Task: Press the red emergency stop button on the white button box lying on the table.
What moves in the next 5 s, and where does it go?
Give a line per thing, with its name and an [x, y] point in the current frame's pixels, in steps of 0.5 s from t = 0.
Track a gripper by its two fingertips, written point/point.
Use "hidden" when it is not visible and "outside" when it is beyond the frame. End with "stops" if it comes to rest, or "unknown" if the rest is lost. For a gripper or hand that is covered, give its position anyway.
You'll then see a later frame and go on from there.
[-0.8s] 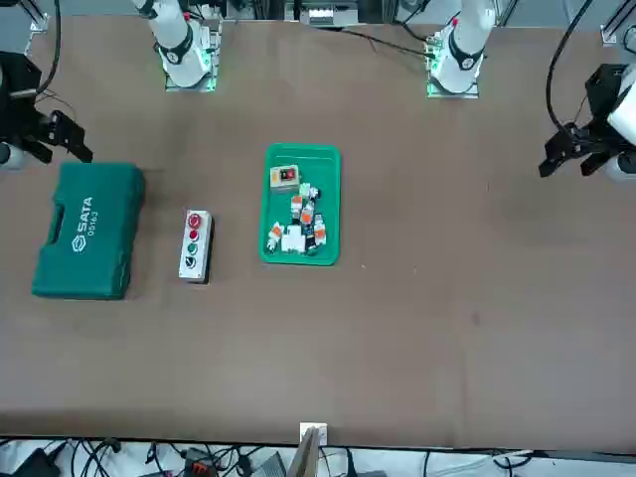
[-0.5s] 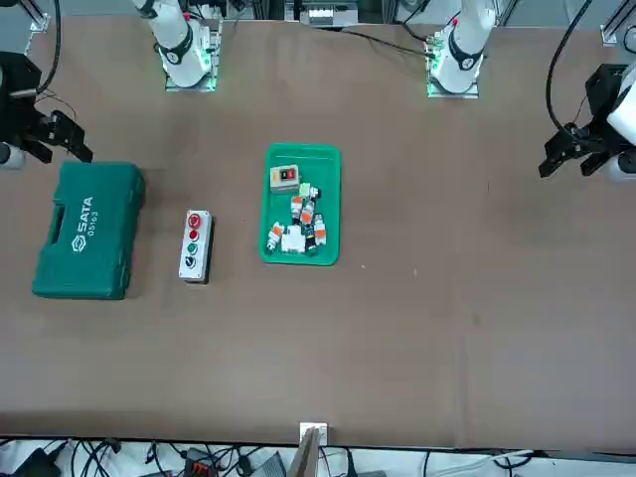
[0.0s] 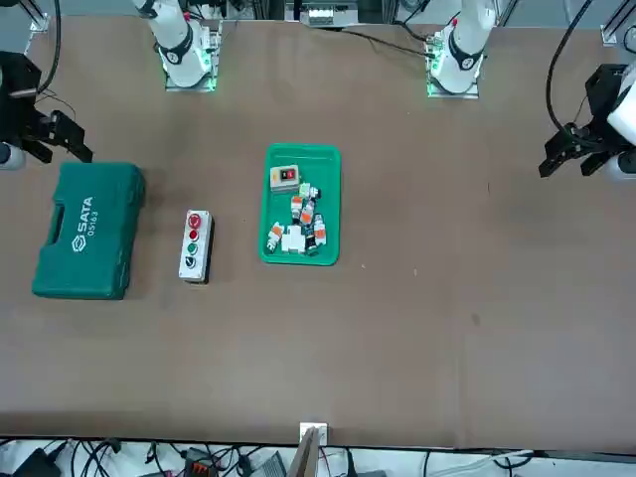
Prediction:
left gripper: [90, 161]/[50, 162] [92, 160]/[52, 161] [94, 162]/[59, 163] [88, 159]/[81, 160] [113, 157]/[108, 158] [151, 185]/[146, 186] [176, 207]/[172, 208] [186, 215]/[182, 216] [195, 220]/[191, 221] stops

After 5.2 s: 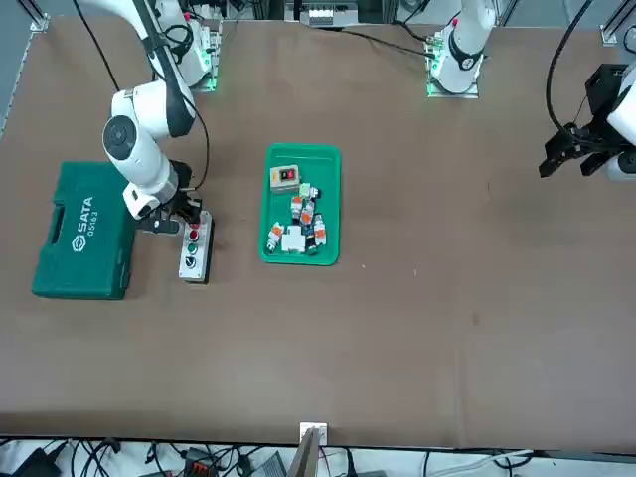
left gripper: [198, 222]/[194, 223] [198, 222]/[194, 223] [198, 222]/[194, 223] [198, 223]/[195, 224] [193, 218]/[189, 219] [171, 202]/[167, 203] [135, 188]/[131, 190] [100, 165]/[96, 166] [82, 158]/[41, 156] [89, 161]/[48, 162] [95, 153]/[55, 154]

